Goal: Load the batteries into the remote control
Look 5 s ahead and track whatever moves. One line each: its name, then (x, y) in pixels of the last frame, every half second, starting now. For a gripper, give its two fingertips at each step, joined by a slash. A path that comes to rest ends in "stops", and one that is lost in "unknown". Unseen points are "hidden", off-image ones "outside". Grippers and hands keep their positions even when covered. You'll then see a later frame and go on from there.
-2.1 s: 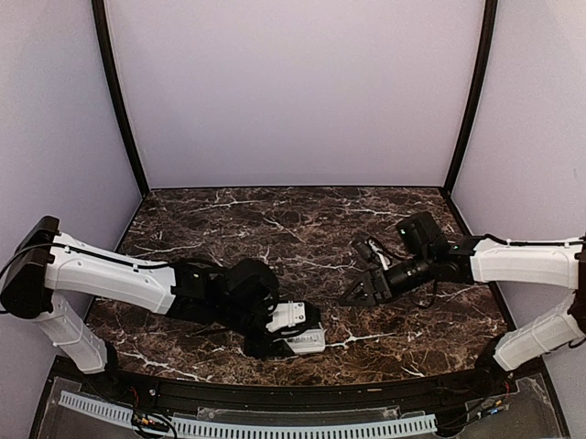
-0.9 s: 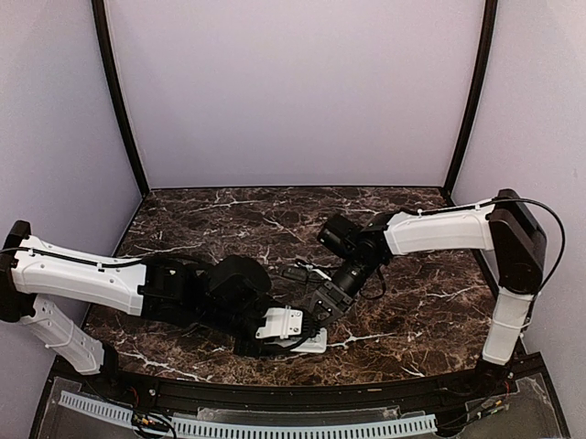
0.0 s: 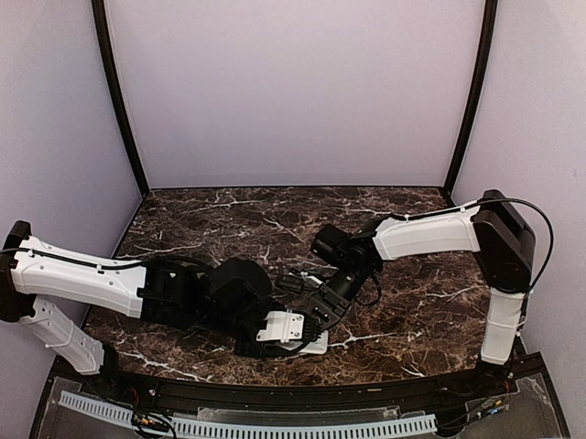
white remote control: (296, 341) (295, 340) (296, 339) (298, 338) (299, 337) (309, 305) (312, 260) (308, 215) (306, 204) (305, 206) (303, 209)
robot's left gripper: (293, 325)/(290, 349) (291, 323)/(289, 347) (291, 320)/(289, 344) (290, 315)/(289, 346) (288, 306)/(288, 353) (271, 285)/(284, 319) (257, 240)/(274, 256) (294, 204)/(304, 217) (306, 205)/(309, 213) (310, 210)/(311, 215) (308, 213)/(310, 218)
robot's right gripper: (302, 340)/(302, 341) (300, 339)/(301, 339) (301, 333)/(302, 334) (303, 336)/(304, 336) (306, 334)/(308, 334) (315, 308)/(319, 306) (320, 246)/(323, 244) (316, 218)/(317, 215) (315, 221)/(314, 217) (315, 221)/(314, 217) (315, 231)/(313, 221)

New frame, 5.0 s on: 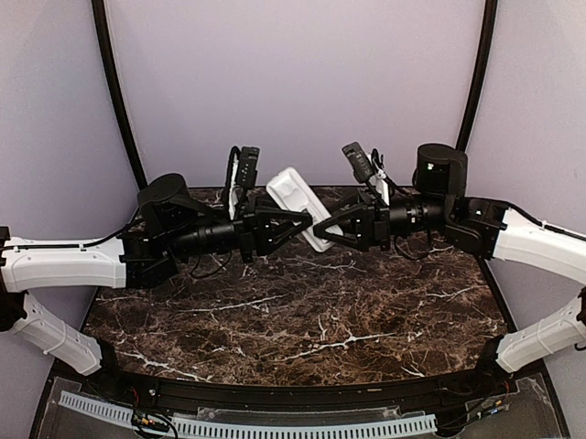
white remote control: (303, 209) (303, 225) (301, 231) (300, 236) (299, 237) (298, 236) (306, 236) (323, 235) (320, 221) (316, 215) (311, 221)
robot's left gripper: (308, 213)/(310, 218) (307, 228)/(309, 235) (303, 239)/(305, 246) (304, 240)/(305, 247) (303, 241)/(304, 248) (303, 240)/(304, 248) (302, 240)/(304, 247) (266, 209)/(287, 231) (280, 228)/(302, 231) (287, 207)/(307, 208) (286, 207)/(305, 215)
robot's right gripper: (315, 231)/(313, 221) (327, 237)/(326, 216) (317, 254)/(315, 236) (309, 258)/(308, 251) (307, 259)/(305, 253) (299, 264)/(298, 256) (298, 264)/(297, 258) (323, 256)/(328, 252) (320, 235)/(327, 233) (306, 234)/(312, 231) (296, 244)/(300, 239)

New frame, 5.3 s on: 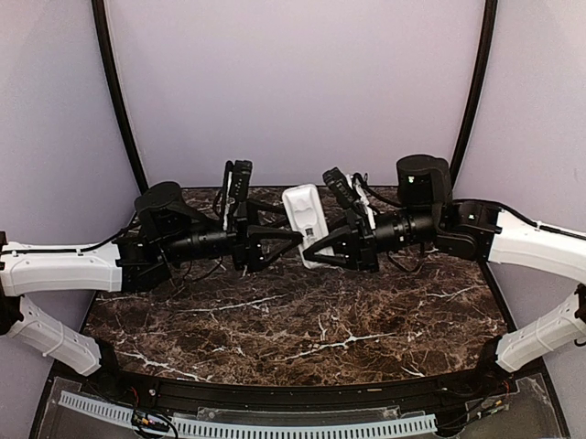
robot's left gripper: (293, 214)/(300, 235) (302, 228)/(303, 248) (311, 230)/(311, 241) (313, 228)/(315, 235) (277, 251)/(283, 258) (274, 277)/(277, 284) (278, 286)/(281, 293) (280, 295)/(281, 302) (285, 299)/(290, 310) (289, 299)/(297, 315) (299, 303)/(311, 322)
robot's right gripper: (305, 255)/(305, 248) (305, 258)/(304, 251) (303, 259)/(302, 252) (305, 258)/(304, 244) (358, 229)/(376, 211) (354, 242)/(372, 225) (347, 247)/(366, 230) (350, 246)/(368, 229) (353, 242)/(371, 223) (361, 238)/(378, 219) (363, 239)/(380, 219)

